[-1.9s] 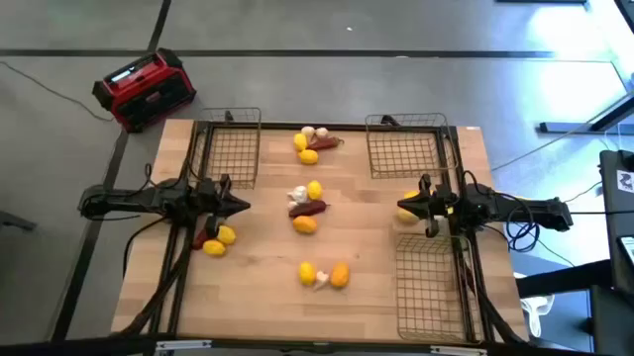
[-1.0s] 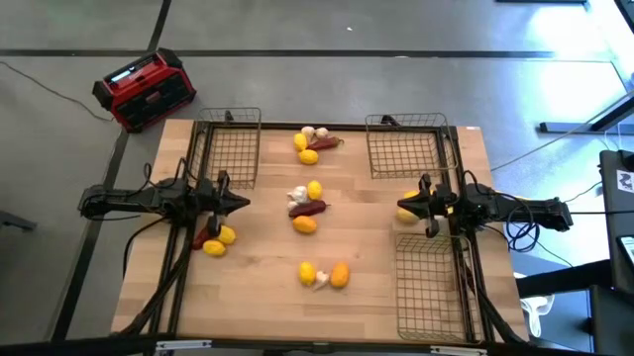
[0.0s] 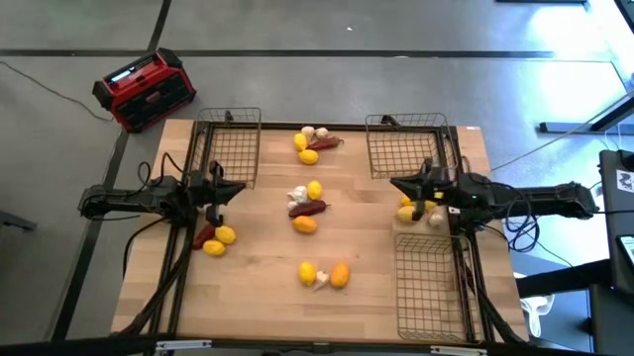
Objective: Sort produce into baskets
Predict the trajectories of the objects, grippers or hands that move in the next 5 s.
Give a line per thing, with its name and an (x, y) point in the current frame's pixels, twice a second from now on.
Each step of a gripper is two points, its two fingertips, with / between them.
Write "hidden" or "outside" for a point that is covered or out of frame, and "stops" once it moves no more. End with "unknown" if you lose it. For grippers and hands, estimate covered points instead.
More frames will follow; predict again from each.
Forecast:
purple sweet potato: (308, 209) (308, 209) (308, 209) (308, 209) (308, 209) (308, 209) (309, 206) (310, 203) (326, 183) (364, 146) (386, 132)
large white garlic bulb: (298, 195) (298, 195) (298, 195) (298, 195) (298, 195) (298, 195) (297, 190) (296, 185) stops
robot's right gripper: (389, 180)/(389, 179) (358, 177)/(359, 176) (340, 181)/(340, 180) (325, 209)/(327, 198) (314, 211)/(316, 197) (318, 211)/(320, 199) (315, 214)/(316, 202) (317, 207)/(317, 202) (338, 189)/(339, 182) (377, 150)/(380, 144) (403, 139)/(408, 136)

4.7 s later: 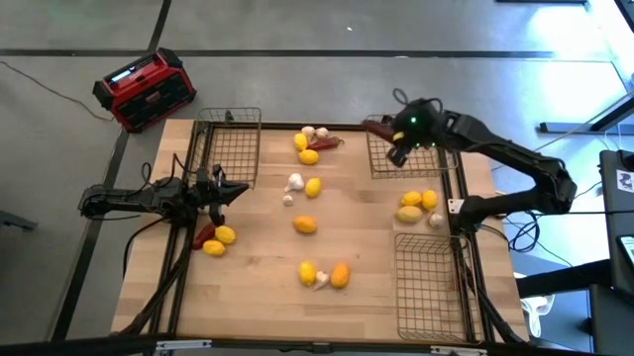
purple sweet potato: (381, 131) (388, 134) (392, 139) (392, 148) (392, 153) stops
robot's right gripper: (392, 139)/(396, 134) (405, 142)/(410, 139) (402, 153)/(407, 151) (400, 157)/(405, 156) (399, 158)/(407, 156) (396, 149)/(407, 145) (357, 150)/(365, 141) (326, 174)/(331, 162) (308, 216)/(311, 198) (305, 232)/(308, 214) (304, 233)/(306, 218)

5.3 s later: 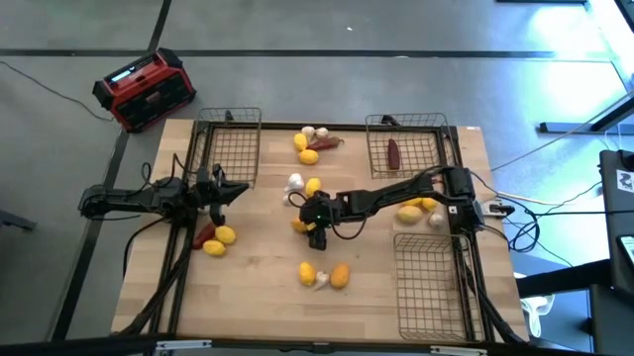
orange mango: (302, 223) (298, 221) (290, 196) (286, 193) (283, 192) (283, 192) (277, 184) (260, 165) (244, 148) (232, 136) (230, 141)
robot's left gripper: (248, 186)/(249, 187) (248, 182)/(248, 191) (251, 187)/(249, 198) (258, 179)/(256, 194) (277, 183)/(277, 201) (285, 183)/(285, 200) (279, 178)/(280, 194) (250, 149)/(260, 162) (229, 136)/(243, 144) (230, 137)/(243, 143) (228, 142)/(240, 150)
robot's right gripper: (304, 231)/(305, 220) (299, 227)/(301, 216) (290, 203)/(293, 189) (287, 200)/(289, 186) (283, 198)/(285, 183) (283, 200)/(285, 185) (303, 200)/(305, 180) (326, 208)/(329, 190) stops

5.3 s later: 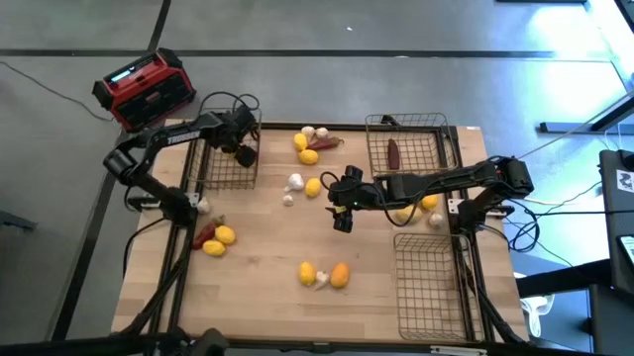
robot's left gripper: (229, 147)/(240, 155) (226, 149)/(237, 158) (229, 147)/(240, 156) (223, 147)/(239, 159) (223, 135)/(240, 146) (233, 140)/(249, 154) (240, 148)/(255, 163) stops
robot's right gripper: (327, 208)/(331, 190) (327, 208)/(331, 190) (327, 208)/(331, 190) (327, 207)/(331, 190) (325, 206)/(330, 188) (319, 207)/(323, 189) (312, 197)/(318, 175) (311, 187)/(319, 170) (307, 187)/(319, 174) (318, 192)/(330, 178) (327, 192)/(333, 182)

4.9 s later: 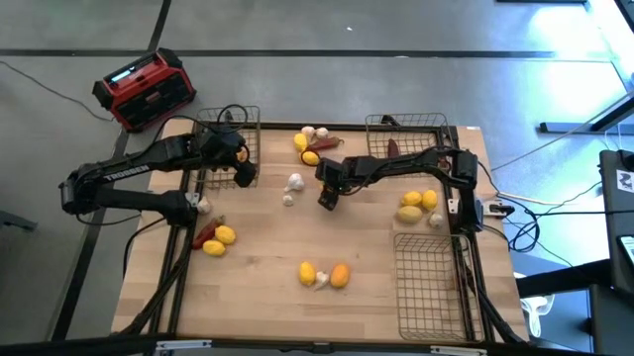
yellow lemon: hidden (317, 183) (305, 179) (300, 180) (298, 180) (289, 177) (262, 158) hidden hidden hidden hidden
robot's left gripper: (242, 151)/(257, 166) (259, 160)/(269, 177) (278, 174)/(287, 189) (293, 176)/(303, 191) (298, 177)/(306, 190) (297, 179)/(302, 189) (246, 149)/(255, 157) (217, 143)/(229, 148) (223, 150)/(234, 157) (228, 160)/(238, 167) (228, 162)/(239, 169)
robot's right gripper: (326, 193)/(334, 181) (320, 190)/(324, 180) (302, 183)/(306, 170) (298, 186)/(301, 172) (295, 186)/(299, 172) (293, 191)/(298, 173) (305, 199)/(313, 177) (305, 209)/(312, 188) (306, 214)/(312, 193) stops

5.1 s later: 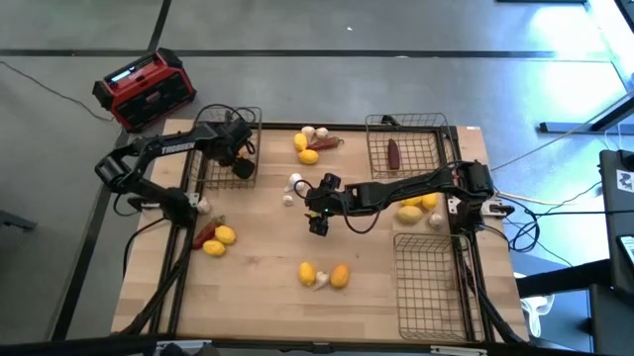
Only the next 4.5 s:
small white garlic bulb: (288, 200) (288, 200) (288, 200) (288, 200) hidden hidden hidden hidden hidden (291, 219)
robot's left gripper: (228, 161)/(239, 168) (224, 156)/(238, 166) (238, 150)/(249, 161) (270, 173)/(275, 189) (286, 191)/(290, 209) (286, 190)/(290, 208) (288, 192)/(291, 208) (288, 200)/(290, 209) (292, 202)/(293, 209) (299, 212)/(299, 220)
robot's right gripper: (306, 214)/(313, 193) (306, 214)/(313, 193) (306, 214)/(312, 193) (304, 214)/(311, 193) (312, 215)/(318, 194) (313, 215)/(319, 194) (314, 215)/(320, 194) (311, 219)/(316, 198) (306, 218)/(312, 197) (306, 229)/(307, 205)

